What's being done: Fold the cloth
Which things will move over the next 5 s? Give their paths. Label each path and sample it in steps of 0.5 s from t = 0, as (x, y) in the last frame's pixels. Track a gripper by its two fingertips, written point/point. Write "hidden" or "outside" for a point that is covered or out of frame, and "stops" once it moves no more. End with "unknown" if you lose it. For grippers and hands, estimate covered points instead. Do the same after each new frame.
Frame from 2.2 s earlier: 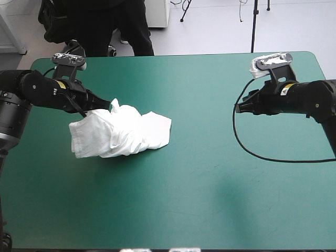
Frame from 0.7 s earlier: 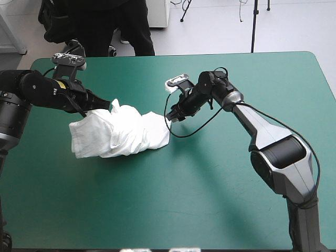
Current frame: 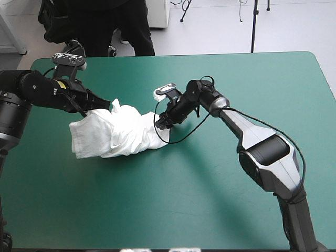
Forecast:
white T-shirt: (120, 131) (120, 131) (136, 130) (152, 128) (163, 128) (158, 135) (155, 153) (165, 157) (170, 157) (173, 157) (175, 156)
left gripper: (107, 107)/(107, 109) (107, 107)/(107, 109) (93, 98)/(93, 101) (79, 89)/(80, 93) (55, 80)/(57, 86) (21, 73)/(26, 81) (66, 88)/(68, 94) (112, 97)/(113, 100) (124, 102)/(121, 109) (127, 107)/(122, 119) (131, 111)/(123, 129)
right gripper: (160, 115)/(169, 129) (164, 125)/(165, 128) (199, 101)/(201, 104) (235, 77)/(237, 81) (283, 64)/(284, 69) (329, 75)/(327, 82) (271, 115)/(271, 120) (250, 121)/(250, 124) (251, 113)/(253, 121) (256, 104)/(259, 118) (260, 95)/(265, 115)

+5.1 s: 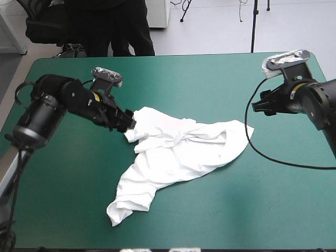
white T-shirt: (176, 156) (176, 156) (176, 156) (176, 156) (176, 156) (176, 156) (175, 156) (177, 138) (178, 106) (169, 124) (173, 157)
left gripper: (131, 112)/(123, 131) (113, 163)/(103, 183) (126, 168)/(118, 184) (129, 171)/(124, 181) (128, 179)/(127, 181) (129, 180)/(128, 181) (130, 175)/(129, 177) (124, 143)/(123, 146) (91, 73)/(91, 78) (61, 56)/(64, 63) (76, 87)/(78, 94)
right gripper: (261, 93)/(266, 115) (268, 97)/(274, 120) (266, 99)/(271, 122) (263, 104)/(268, 126) (247, 115)/(253, 133) (237, 119)/(242, 134) (237, 124)/(240, 134) (249, 105)/(250, 107) (284, 54)/(284, 58) (304, 64)/(303, 70) (293, 97)/(292, 102)

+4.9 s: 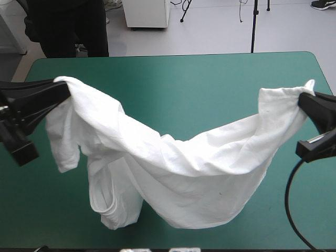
white T-shirt: (171, 158) (182, 153) (182, 154) (182, 155) (182, 155) (182, 155) (182, 155) (182, 155) (182, 155) (181, 155) (179, 146)
left gripper: (67, 86)/(69, 93) (114, 95)/(114, 99) (130, 99)/(130, 101) (132, 96)/(129, 103) (123, 89)/(117, 108) (111, 125)/(105, 146) (121, 145)/(117, 164) (126, 158)/(123, 173) (124, 165)/(123, 173) (122, 168)/(121, 171) (116, 145)/(115, 148)
right gripper: (300, 97)/(299, 103) (261, 96)/(262, 99) (246, 105)/(247, 108) (243, 102)/(245, 110) (248, 86)/(253, 105) (262, 101)/(268, 124) (264, 131)/(269, 153) (262, 151)/(266, 172) (255, 161)/(259, 180) (251, 169)/(253, 183) (259, 150)/(259, 153)

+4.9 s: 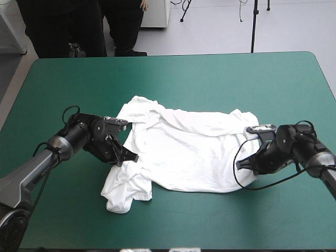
white T-shirt: (179, 153) (177, 124) (172, 125) (171, 132) (180, 164) (180, 157) (177, 161) (177, 162) (177, 162) (177, 162) (169, 161)
left gripper: (121, 162)/(120, 165) (102, 96)/(102, 99) outside outside (70, 80)/(71, 86) (120, 93)/(120, 96) (137, 99)/(136, 102) (145, 91)/(141, 107) (124, 109)/(119, 128) (120, 141)/(116, 160) (111, 151)/(108, 162)
right gripper: (254, 171)/(255, 174) (273, 90)/(273, 93) outside outside (288, 103)/(287, 109) (251, 97)/(251, 99) (244, 105)/(245, 108) (233, 88)/(236, 103) (260, 80)/(263, 101) (276, 91)/(278, 115) (272, 96)/(276, 120)

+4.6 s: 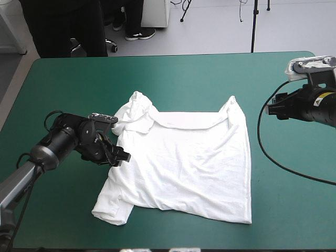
white T-shirt: (177, 162) (168, 161) (158, 160) (127, 153) (109, 146) stops
left gripper: (122, 148)/(119, 166) (109, 152)/(107, 162) (95, 155)/(94, 158) (63, 130)/(63, 132) (49, 113)/(49, 116) (64, 115)/(61, 127) (80, 120)/(74, 141) (100, 179)/(88, 201) (108, 223)/(94, 242) (113, 220)/(101, 238) (113, 219)/(109, 226)
right gripper: (276, 95)/(279, 119) (272, 97)/(275, 120) (267, 98)/(272, 121) (255, 100)/(263, 123) (239, 104)/(249, 126) (237, 107)/(247, 129) (235, 110)/(245, 133) (233, 111)/(243, 133) (228, 113)/(239, 133) (221, 112)/(232, 131) (201, 109)/(211, 126)

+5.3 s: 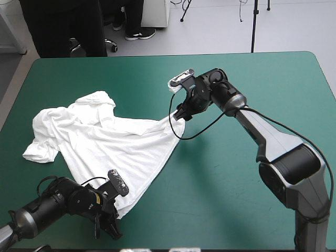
white T-shirt: (108, 146) (108, 146) (108, 146) (112, 134) (148, 114) (173, 105) (184, 106) (182, 85) (183, 38) (172, 26) (176, 81)
left gripper: (113, 219)/(111, 222) (113, 219)/(111, 222) (114, 218)/(112, 220) (121, 174)/(119, 176) (114, 115)/(112, 118) (56, 46)/(55, 52) (35, 13)/(33, 19) outside outside outside (107, 99)/(107, 101)
right gripper: (177, 106)/(187, 120) (170, 112)/(179, 125) (176, 116)/(178, 118) (190, 97)/(192, 99) (218, 51)/(219, 54) (299, 21)/(300, 27) outside outside outside outside (251, 96)/(251, 98)

